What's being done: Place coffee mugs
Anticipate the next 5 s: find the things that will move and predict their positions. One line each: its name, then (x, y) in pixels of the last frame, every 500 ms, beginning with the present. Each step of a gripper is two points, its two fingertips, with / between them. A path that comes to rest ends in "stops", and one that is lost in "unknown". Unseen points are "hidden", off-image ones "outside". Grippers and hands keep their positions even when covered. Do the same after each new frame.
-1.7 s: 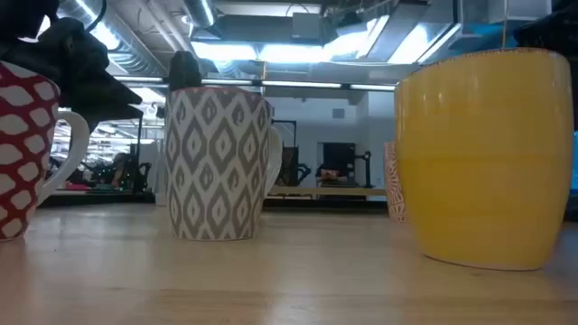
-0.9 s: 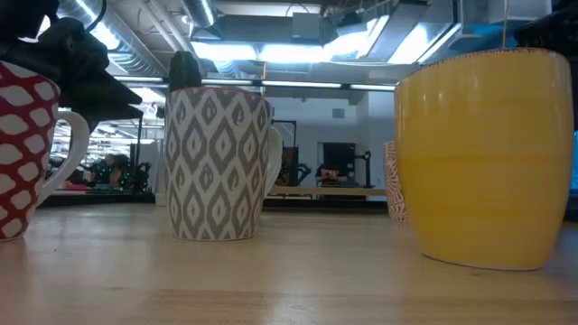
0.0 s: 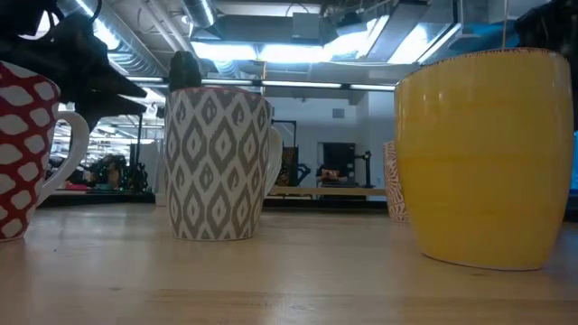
red floral patterned mug: (416, 182) (416, 182) (416, 182) (416, 182) (416, 182) (416, 182) (416, 182) (416, 181) (416, 174) (416, 167) (378, 126)
robot's left gripper: (147, 107)/(148, 97) (153, 72)/(155, 61) (145, 34)/(145, 22) (140, 37)/(141, 25) outside outside (177, 39)/(177, 20) (170, 52)/(171, 35) (166, 60)/(169, 46) (165, 62)/(170, 50) (162, 64)/(166, 53)
robot's right gripper: (454, 65)/(448, 70) outside (413, 30)/(409, 30) (375, 25)/(371, 26) (383, 11)/(374, 14) (395, 37)/(380, 39) (415, 110)/(394, 105) (445, 124)/(414, 127) (452, 169)/(424, 164) (445, 159)/(444, 159) (388, 109)/(388, 109)

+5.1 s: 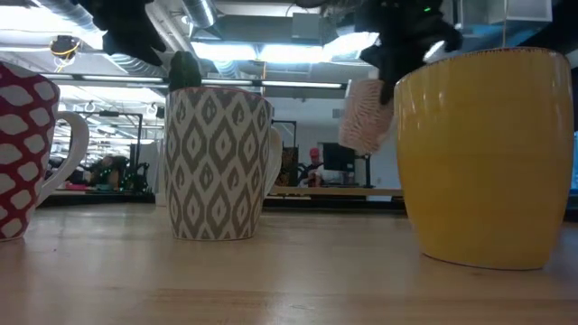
red floral patterned mug: (368, 116) (305, 122) (302, 139) (298, 157) (299, 159) (299, 160) (299, 161) (291, 162) stops
robot's left gripper: (161, 66)/(164, 54) (154, 72)/(156, 61) (151, 73)/(153, 64) stops
robot's right gripper: (377, 105)/(377, 105) (308, 116)/(308, 116) (302, 138)/(302, 138) (304, 149)/(304, 149) (306, 150)/(306, 150) (304, 150)/(303, 149) (302, 149)/(298, 147) (285, 115)/(282, 112) (301, 109)/(299, 107) (321, 136)/(319, 135) (309, 147)/(308, 144)

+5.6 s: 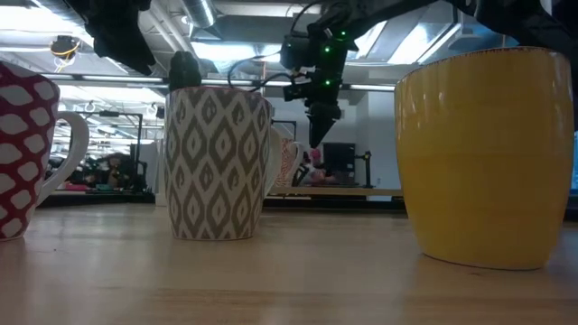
robot's right gripper: (313, 148)/(312, 145) (310, 134)/(308, 134) (289, 127)/(288, 126) (296, 131)/(294, 129) (295, 130)/(293, 130) (308, 149)/(306, 147) (295, 144)/(294, 142) (303, 146)/(303, 143) (300, 124)/(298, 124) (271, 104)/(266, 104) (242, 88)/(238, 88)

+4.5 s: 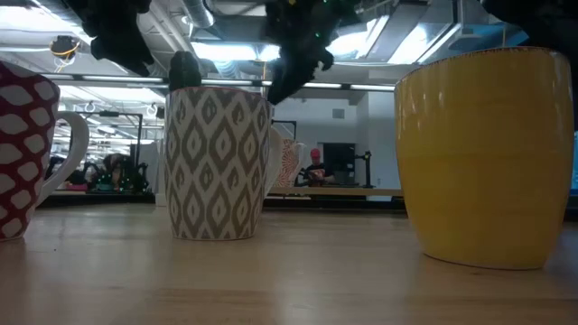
green and white patterned mug: hidden hidden hidden hidden (278, 168) (306, 161) (333, 155) (340, 159) (343, 162) stops
robot's right gripper: (271, 104)/(266, 104) (242, 88)/(238, 88) (236, 138)/(234, 138) (244, 161)/(243, 161) (282, 136)/(282, 136) (337, 139)/(337, 139) (328, 142)/(328, 142) (334, 147)/(334, 147) (337, 149)/(336, 149) (339, 151)/(336, 151) (334, 141)/(331, 140)

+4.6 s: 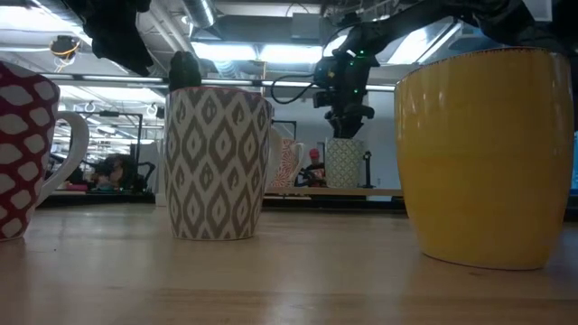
robot's right gripper: (339, 151)/(336, 151) (334, 137)/(330, 136) (307, 98)/(304, 99) (293, 109)/(288, 110) (305, 130)/(305, 130) (298, 141)/(298, 141) (303, 147)/(303, 147) (307, 147)/(307, 147) (302, 105)/(302, 105) (354, 46)/(346, 53) (513, 2)/(494, 18)

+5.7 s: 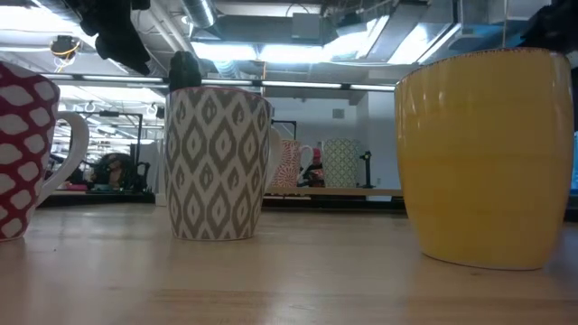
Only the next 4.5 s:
blue mug: hidden hidden hidden hidden (404, 136) (404, 149) (403, 162) (401, 164) stops
robot's right gripper: outside outside outside (453, 90)/(453, 90) (401, 128)/(401, 128) (395, 145)/(395, 145) (398, 156)/(398, 156) (396, 158)/(394, 158) (377, 122)/(376, 122) (346, 34)/(339, 41)

